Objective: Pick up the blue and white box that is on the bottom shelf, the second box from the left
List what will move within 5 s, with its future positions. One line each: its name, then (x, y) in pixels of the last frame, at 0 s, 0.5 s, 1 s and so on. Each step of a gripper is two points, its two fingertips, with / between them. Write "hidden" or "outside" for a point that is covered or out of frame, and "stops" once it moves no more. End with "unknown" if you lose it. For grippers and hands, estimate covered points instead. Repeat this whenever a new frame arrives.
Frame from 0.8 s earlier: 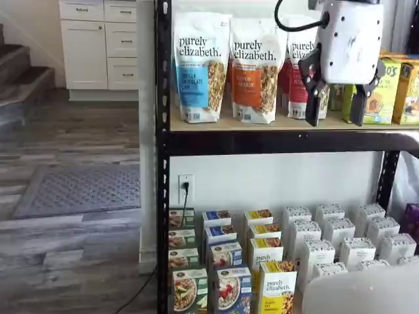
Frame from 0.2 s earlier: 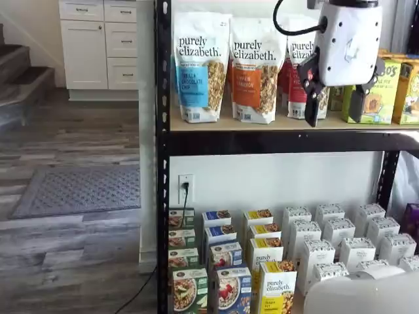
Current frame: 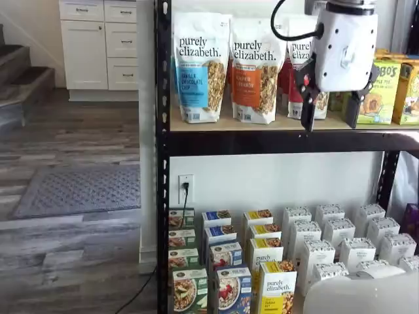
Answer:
robot gripper: (308, 130)/(352, 127) (303, 146)/(345, 141) (298, 166)/(339, 160) (295, 184)/(335, 178) (290, 202)/(329, 195) (279, 221)/(317, 216) (267, 240)/(303, 237) (254, 258)/(290, 255) (245, 271)/(278, 269) (239, 277)/(270, 275) (235, 278)/(265, 276)

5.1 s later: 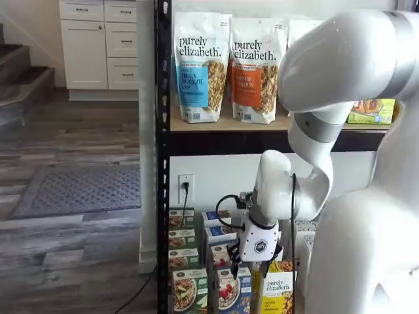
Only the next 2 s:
robot gripper: (234, 279)/(264, 277) (236, 279)/(265, 277) (235, 281)/(264, 279) (228, 284)/(258, 282) (224, 288)/(253, 286)

